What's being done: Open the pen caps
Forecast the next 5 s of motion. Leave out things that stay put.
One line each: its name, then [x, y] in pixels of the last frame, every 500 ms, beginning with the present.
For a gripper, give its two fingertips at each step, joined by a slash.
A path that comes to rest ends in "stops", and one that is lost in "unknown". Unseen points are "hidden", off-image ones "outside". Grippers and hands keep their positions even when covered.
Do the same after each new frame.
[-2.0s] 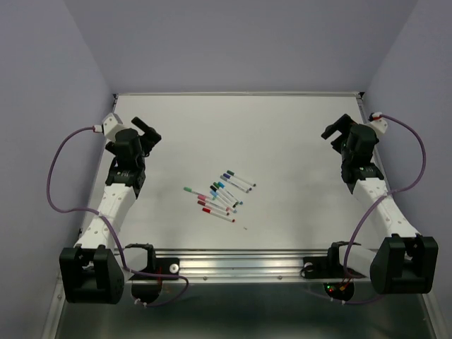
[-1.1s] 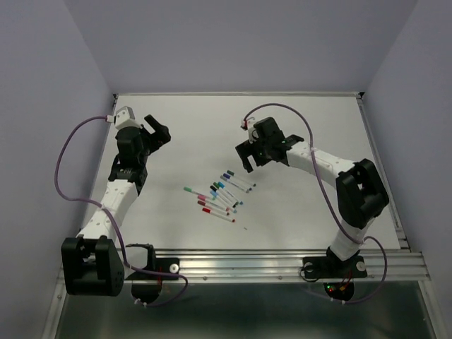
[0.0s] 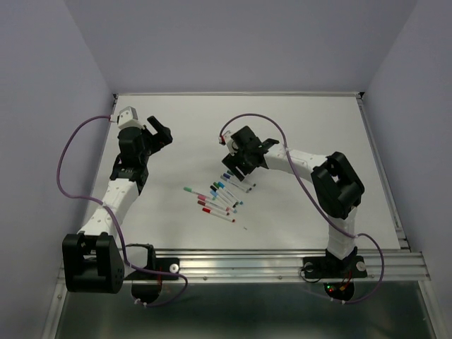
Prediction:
white pen with dark green end: [242, 179] [242, 179] [245, 176] [244, 176] [240, 157] [236, 152] [234, 151] [233, 149] [233, 146] [235, 153] [248, 161]
dark green pen cap: [230, 172] [230, 172] [234, 169] [234, 168] [230, 146] [228, 139] [229, 138] [228, 136] [226, 133] [215, 128] [191, 119]
robot's left gripper: [149, 139]/[168, 129] [149, 139]/[168, 129] [150, 139]/[169, 130] [155, 139]/[174, 131] [196, 135]/[214, 131] [217, 134]/[231, 132] [228, 133]/[233, 132] [229, 132]/[232, 132] [227, 128]/[230, 128] [222, 129]/[225, 129] [189, 114]/[192, 113]
robot's right gripper: [237, 176]/[248, 164] [238, 178]/[248, 168] [241, 178]/[246, 173] [243, 175]/[244, 174] [239, 154]/[240, 153] [233, 151]/[234, 150] [230, 150]/[231, 149] [230, 148]/[231, 148] [227, 148]/[228, 147] [227, 152]/[228, 150] [234, 166]/[235, 165]

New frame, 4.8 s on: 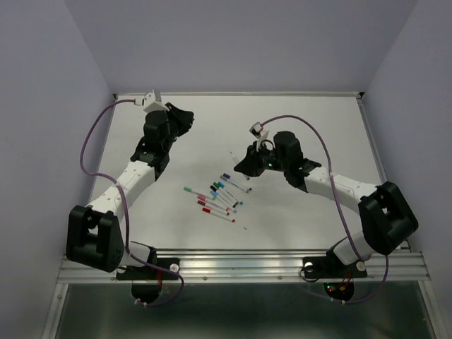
white pen with dark green end: [240, 166] [262, 151] [289, 143] [308, 146] [311, 149] stops
dark green pen cap: [192, 119] [188, 120] [186, 118] [185, 122] [183, 129] [181, 132] stops
robot's left gripper: [190, 114]/[192, 113] [185, 112]/[187, 111] [182, 121]/[184, 120] [182, 123]/[184, 121] [181, 128]/[183, 127] [179, 130]/[182, 129] [179, 134]/[181, 133] [177, 135]/[184, 132] [170, 129]/[185, 121] [162, 132]/[182, 122] [161, 134]/[181, 124]
robot's right gripper: [233, 169]/[234, 167] [246, 149]/[248, 148] [286, 144]/[289, 144] [308, 149]/[311, 149] [309, 149]/[315, 150] [306, 148]/[318, 150] [313, 129]/[330, 133] [314, 132]/[333, 136] [286, 140]/[307, 140] [240, 171]/[257, 160] [236, 178]/[252, 164]

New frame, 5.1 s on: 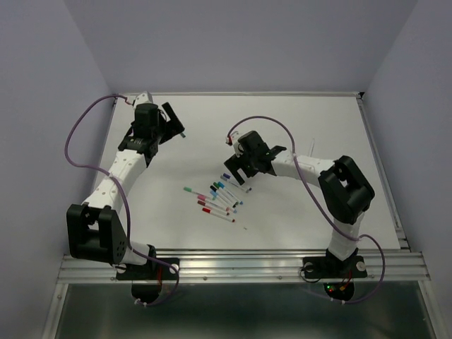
white pen with dark blue end: [238, 182] [238, 182] [237, 182] [239, 179] [236, 173] [227, 158] [223, 150] [221, 150] [224, 158] [258, 146] [291, 145]
dark blue pen cap: [227, 176] [227, 176] [226, 176] hidden [227, 165] [219, 147] [215, 138] [214, 138] [192, 127] hidden [176, 138]
robot's left gripper: [161, 134]/[181, 124] [161, 133]/[181, 123] [162, 133]/[181, 123] [161, 133]/[181, 123] [170, 133]/[189, 124] [206, 139]/[222, 133] [215, 134]/[218, 133] [214, 133]/[215, 132] [181, 117]/[182, 116] [180, 123]/[182, 121] [175, 135]/[176, 134]
robot's right gripper: [237, 178]/[253, 164] [238, 180]/[253, 165] [236, 181]/[252, 167] [240, 181]/[246, 176] [241, 177]/[243, 176] [225, 154]/[226, 153] [220, 152]/[222, 151] [220, 155]/[221, 153] [224, 164]/[226, 163] [257, 146]/[259, 146] [295, 147]/[297, 148]

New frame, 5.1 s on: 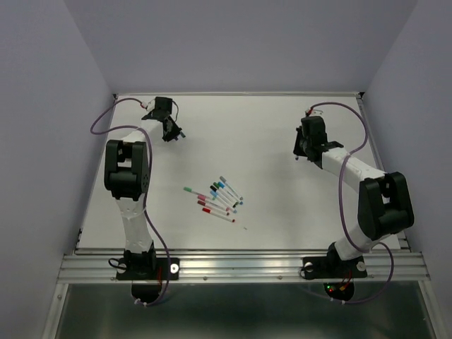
white pen with dark blue end: [298, 147] [300, 146] [307, 148] [314, 151] [320, 153] stops
robot's left gripper: [174, 137]/[176, 136] [172, 138]/[178, 134] [164, 135]/[180, 124] [160, 135]/[177, 123] [160, 136]/[177, 124] [159, 135]/[177, 123] [159, 140]/[177, 128] stops
robot's right gripper: [297, 147]/[299, 148] [299, 146]/[301, 147] [315, 146]/[317, 147] [320, 153]/[322, 154] [317, 152]/[324, 155] [309, 134]/[331, 142] [233, 168]/[253, 158] [227, 181]/[244, 169] [229, 186]/[246, 173] [230, 189]/[244, 179] [238, 190]/[243, 186]

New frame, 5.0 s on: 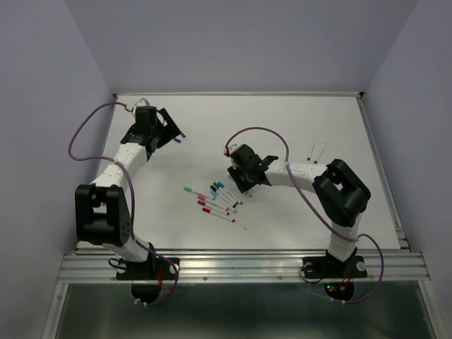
white pen with grey end: [240, 186] [242, 186] [230, 155] [227, 153] [225, 152] [225, 164] [229, 162] [249, 151] [251, 151] [251, 152] [258, 150]
grey pen cap: [231, 177] [234, 176] [222, 143] [220, 141] [220, 140] [202, 132] [187, 124] hidden [171, 148] stops
robot's left gripper: [159, 142]/[178, 131] [167, 140]/[185, 129] [203, 138]/[219, 132] [217, 138]/[229, 133] [223, 136]/[224, 135] [210, 133]/[212, 132] [186, 121]/[188, 120] [173, 139]/[175, 138] [170, 148]/[173, 146] [169, 148]/[174, 144] [168, 148]/[175, 142]
robot's right gripper: [238, 190]/[243, 186] [243, 186]/[244, 185] [228, 158]/[229, 157] [225, 153]/[226, 152] [223, 152]/[224, 151] [221, 161]/[222, 160] [228, 162]/[229, 161] [246, 151]/[247, 151] [249, 151]/[250, 151] [249, 152]/[251, 151] [258, 150]/[260, 150]

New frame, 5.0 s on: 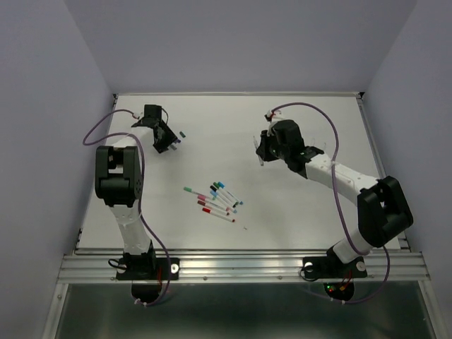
white pen with grey end: [258, 150] hidden [328, 155] [325, 155] stops
robot's left gripper: [168, 148]/[175, 142] [153, 125]/[171, 111] [155, 130]/[173, 117] [155, 130]/[173, 117] [155, 130]/[173, 117] [155, 131]/[173, 118] [156, 134]/[174, 121] [156, 137]/[174, 125] stops
robot's right gripper: [258, 150]/[260, 150] [322, 145]/[324, 145] [331, 155]/[333, 155] [325, 154]/[327, 155] [319, 149]/[332, 155] [335, 111]/[356, 124] [276, 129]/[299, 132] [232, 182]/[252, 171] [231, 194]/[248, 179] [233, 195]/[243, 185] [235, 191]/[237, 189]

